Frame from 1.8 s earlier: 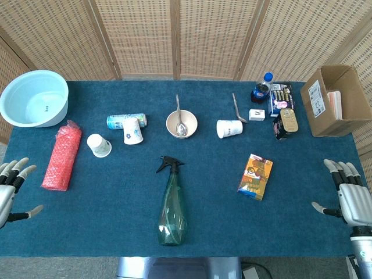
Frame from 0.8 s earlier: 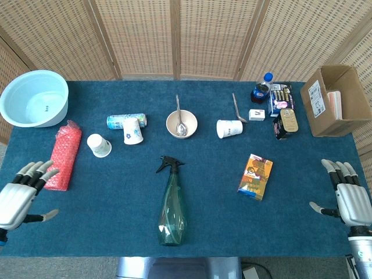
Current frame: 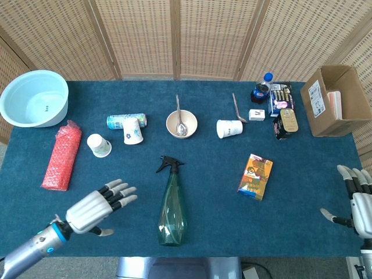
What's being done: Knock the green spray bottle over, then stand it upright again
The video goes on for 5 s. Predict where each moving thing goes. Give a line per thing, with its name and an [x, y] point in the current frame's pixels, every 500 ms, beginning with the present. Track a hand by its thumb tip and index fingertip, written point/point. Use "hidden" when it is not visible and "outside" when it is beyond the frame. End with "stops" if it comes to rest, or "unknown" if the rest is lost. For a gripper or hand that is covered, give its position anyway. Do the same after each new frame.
green spray bottle: [172, 208] [172, 208] [173, 208] [178, 210] [186, 209] [192, 201] [195, 193] [207, 185] stops
left robot hand: [113, 232]/[137, 197] [137, 224]/[161, 193] [157, 218]/[182, 190] [167, 220]/[190, 191] [179, 223]/[202, 192] [189, 216]/[210, 185] [187, 201]/[209, 172] [202, 195]/[224, 166] [197, 198]/[220, 168] [146, 194]/[159, 157] [92, 191]/[91, 147]
right robot hand: [321, 209]/[338, 166] [328, 215]/[347, 171] [334, 220]/[355, 176] [336, 222]/[358, 179] [340, 224]/[364, 181] [344, 226]/[369, 183] [345, 227]/[371, 185] [348, 229]/[371, 187] [346, 224]/[371, 181] [317, 208]/[331, 164] [278, 201]/[282, 155]

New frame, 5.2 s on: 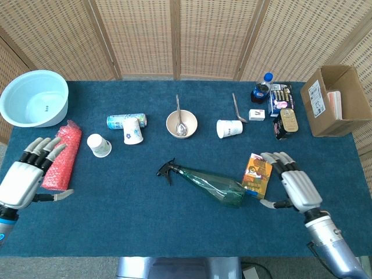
green spray bottle: [209, 184] [209, 184] [209, 184] [209, 184] [209, 184] [209, 184] [209, 184] [209, 184] [213, 185] [216, 186] [220, 178]
left robot hand: [73, 191]/[65, 145] [67, 191]/[58, 146] [71, 188]/[61, 143] [72, 186]/[63, 142] [71, 185]/[62, 141] [73, 185]/[64, 141] [71, 187]/[63, 142] [71, 186]/[62, 141] [71, 186]/[63, 141] [71, 186]/[62, 141] [70, 185]/[59, 139]
right robot hand: [261, 201]/[262, 154] [234, 203]/[230, 158] [214, 201]/[208, 158] [199, 201]/[193, 158] [188, 198]/[182, 157] [188, 197]/[182, 158] [189, 192]/[185, 155] [191, 191]/[188, 159] [196, 190]/[195, 162] [198, 189]/[199, 162] [201, 181]/[206, 152]

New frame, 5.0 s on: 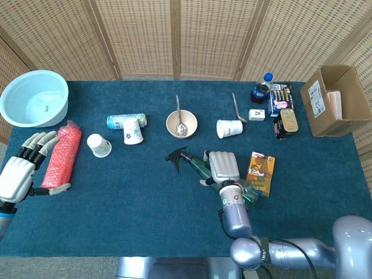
green spray bottle: [220, 178] [212, 165] [210, 160] [210, 156] [212, 151] [209, 148] [209, 148] [211, 151] [217, 151] [224, 151] [230, 150]
left robot hand: [70, 185]/[59, 139] [68, 185]/[57, 138] [65, 184]/[53, 136] [64, 183]/[51, 135] [63, 184]/[51, 135] [63, 185]/[52, 136] [65, 186]/[54, 137] [69, 187]/[59, 138] [73, 188]/[64, 139] [76, 188]/[68, 140] [79, 188]/[71, 140]
right robot hand: [201, 181]/[206, 152] [197, 165]/[205, 140] [195, 158]/[203, 133] [198, 156]/[207, 131] [201, 153]/[210, 128] [198, 151]/[207, 128] [197, 151]/[206, 128] [200, 153]/[209, 130] [206, 154]/[214, 132] [213, 154]/[223, 133] [221, 154]/[232, 132]

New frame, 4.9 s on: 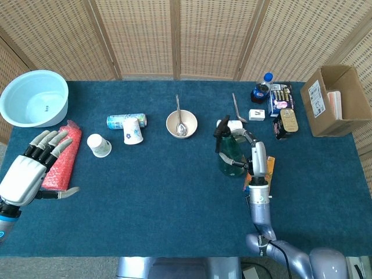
green spray bottle: [230, 149] [230, 151] [231, 152] [232, 155] [232, 160] [223, 162] [218, 162] stops
left robot hand: [79, 188]/[71, 140] [79, 188]/[71, 140] [81, 188]/[74, 140] [82, 189]/[76, 141] [82, 189]/[76, 141] [81, 189]/[75, 141] [80, 189]/[73, 141] [81, 190]/[76, 142] [82, 190]/[77, 142] [74, 190]/[66, 141] [57, 192]/[44, 147]
right robot hand: [220, 153]/[231, 133] [223, 154]/[235, 132] [225, 154]/[237, 130] [226, 155]/[236, 132] [220, 157]/[229, 133] [209, 160]/[218, 135] [204, 162]/[213, 136] [211, 163]/[217, 137] [222, 167]/[226, 141] [246, 168]/[252, 142] [280, 162]/[287, 142]

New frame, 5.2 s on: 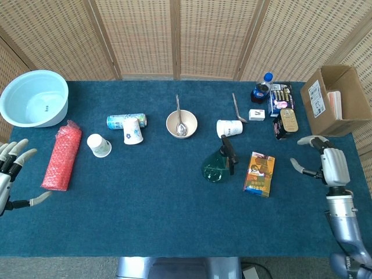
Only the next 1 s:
left robot hand: [51, 192]/[36, 151] [45, 203]/[31, 168] [42, 212]/[28, 178]
right robot hand: [291, 159]/[298, 142] [314, 169]/[322, 154] [329, 182]/[340, 167]

